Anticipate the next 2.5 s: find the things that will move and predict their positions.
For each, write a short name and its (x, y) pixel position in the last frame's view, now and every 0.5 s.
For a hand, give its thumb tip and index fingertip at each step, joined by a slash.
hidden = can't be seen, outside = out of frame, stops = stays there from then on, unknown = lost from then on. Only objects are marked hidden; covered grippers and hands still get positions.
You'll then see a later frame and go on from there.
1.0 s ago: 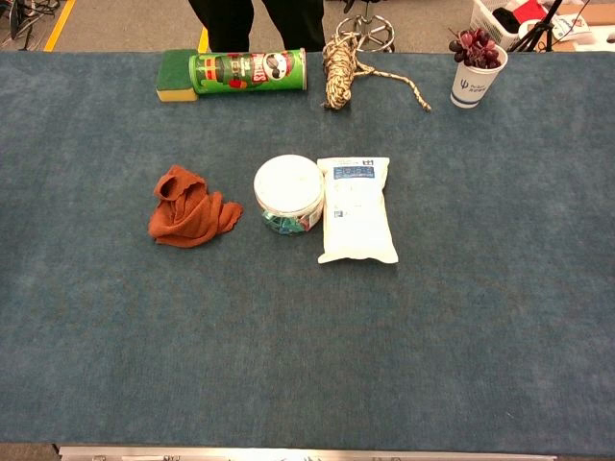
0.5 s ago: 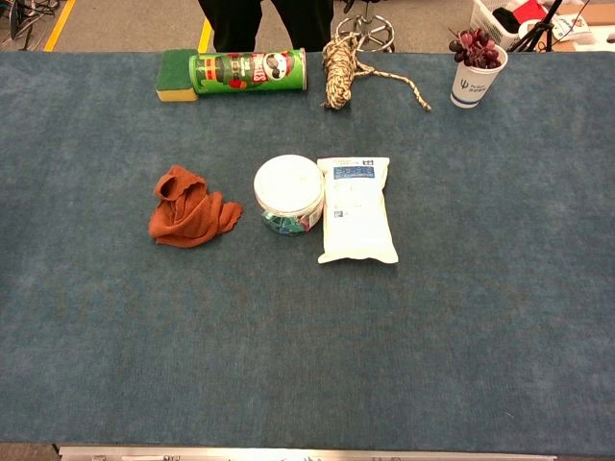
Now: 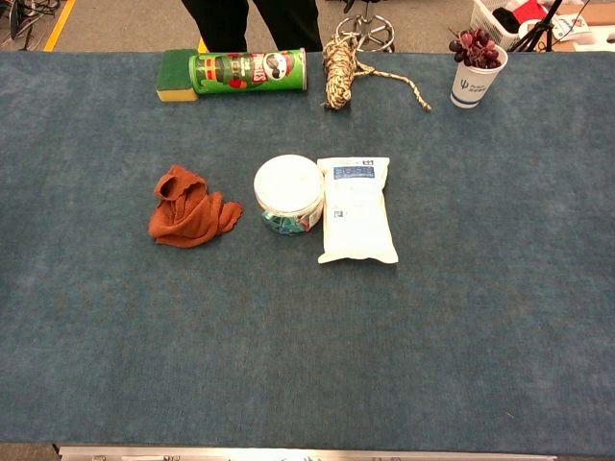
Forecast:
left robot hand: outside outside outside outside (1, 200)/(35, 103) (2, 198)/(80, 101)
right robot hand: outside outside outside outside (602, 216)/(530, 100) (583, 246)/(467, 124)

